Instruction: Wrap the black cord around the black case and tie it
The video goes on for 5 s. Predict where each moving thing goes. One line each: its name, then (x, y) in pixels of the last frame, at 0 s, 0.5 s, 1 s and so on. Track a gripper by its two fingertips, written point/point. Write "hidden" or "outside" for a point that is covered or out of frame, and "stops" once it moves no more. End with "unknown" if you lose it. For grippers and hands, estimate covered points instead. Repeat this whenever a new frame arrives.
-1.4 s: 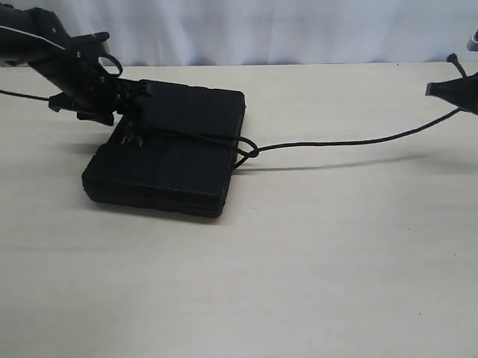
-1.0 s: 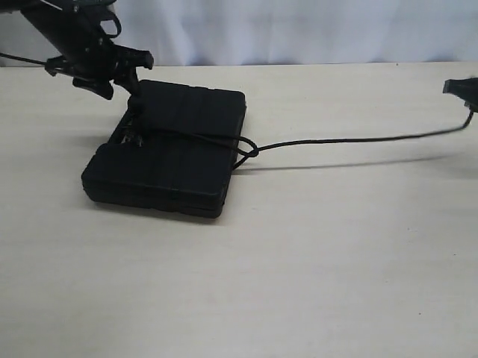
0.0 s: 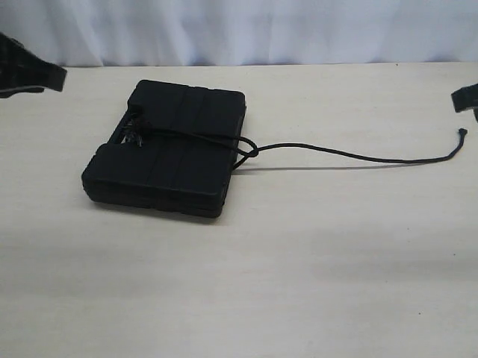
robot's left gripper: (38, 77)/(38, 77) outside outside outside outside outside outside outside outside outside outside

